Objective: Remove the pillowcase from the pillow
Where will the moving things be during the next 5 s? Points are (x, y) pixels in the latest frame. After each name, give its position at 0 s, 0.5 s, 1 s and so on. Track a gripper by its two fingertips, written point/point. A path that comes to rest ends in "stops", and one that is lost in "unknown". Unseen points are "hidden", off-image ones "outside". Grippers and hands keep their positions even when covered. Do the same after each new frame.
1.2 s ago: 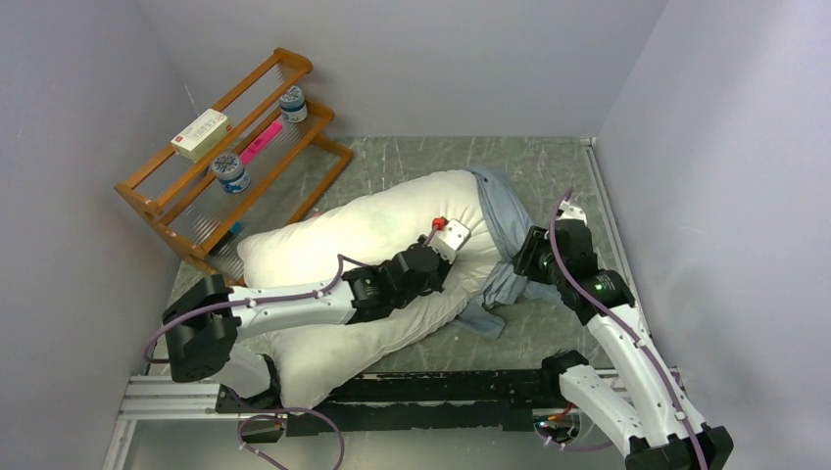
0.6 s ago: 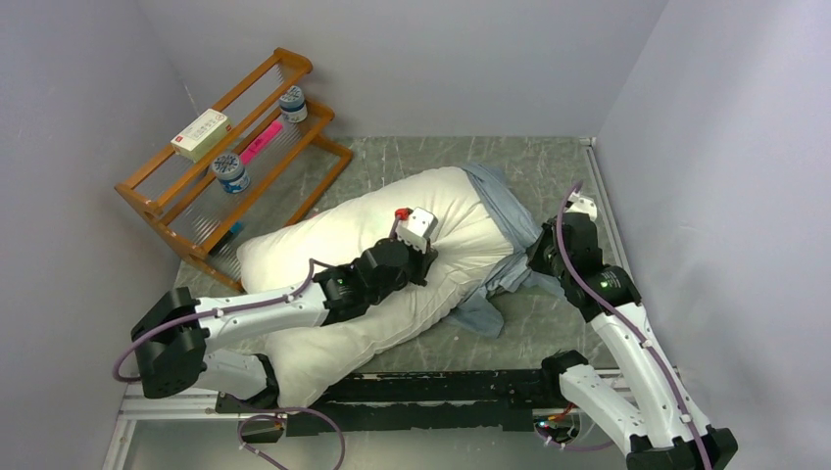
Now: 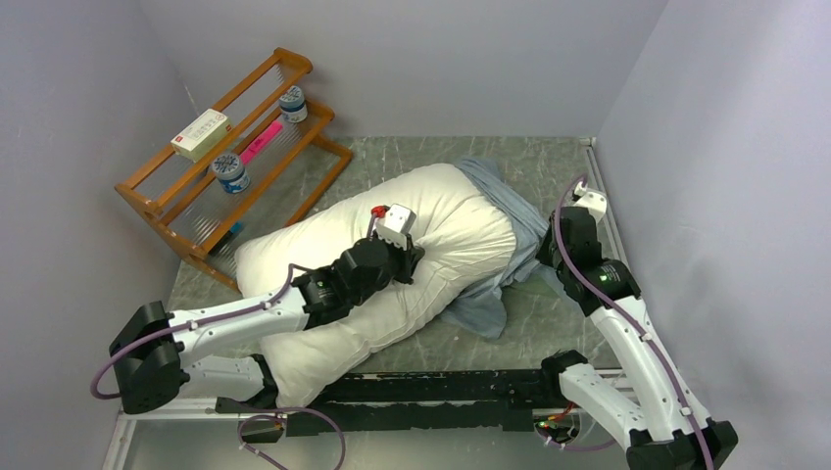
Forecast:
robot's left gripper: (419, 250)/(420, 250) (414, 250)/(414, 250) (414, 251)/(415, 251) (414, 251)/(414, 251) (414, 251)/(415, 251) (412, 251)/(413, 251) (409, 252)/(409, 253) (411, 255)/(412, 256) (415, 263)/(416, 263) (412, 274)/(413, 275) (399, 284)/(400, 285)
robot's right gripper: (548, 243)/(549, 243) (537, 237)/(560, 244) (518, 231)/(550, 230) (502, 255)/(525, 258) (525, 254)/(531, 256) (545, 256)/(545, 256) (529, 239)/(552, 249) (503, 181)/(539, 190) (457, 185)/(488, 191) (463, 186)/(490, 190) (514, 190)/(518, 192)

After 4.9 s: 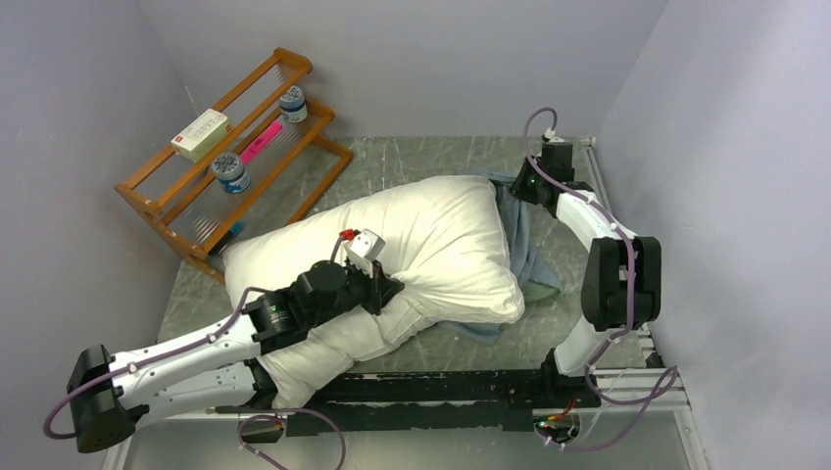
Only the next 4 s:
white pillow: (373, 279) (370, 269) (368, 259) (363, 256) (370, 257) (373, 261) (376, 264) stops
blue-grey pillowcase: (509, 256) (521, 245) (532, 225) (582, 214) (570, 248) (564, 254) (557, 261) stops
robot's left gripper: (400, 284)/(400, 284) (390, 271)/(391, 271) (398, 224)/(399, 224) (419, 191)/(420, 192) (435, 198)/(435, 198) (415, 208)/(426, 212) (368, 208)/(400, 219) (296, 214)/(337, 226) (257, 231)/(301, 235)
robot's right gripper: (512, 190)/(517, 192) (557, 183)/(557, 183) (611, 128)/(611, 128) (625, 120)/(626, 120) (538, 225)/(538, 225) (512, 263)/(529, 266) (528, 246)/(567, 251) (579, 233)/(625, 245) (576, 239)/(623, 249)

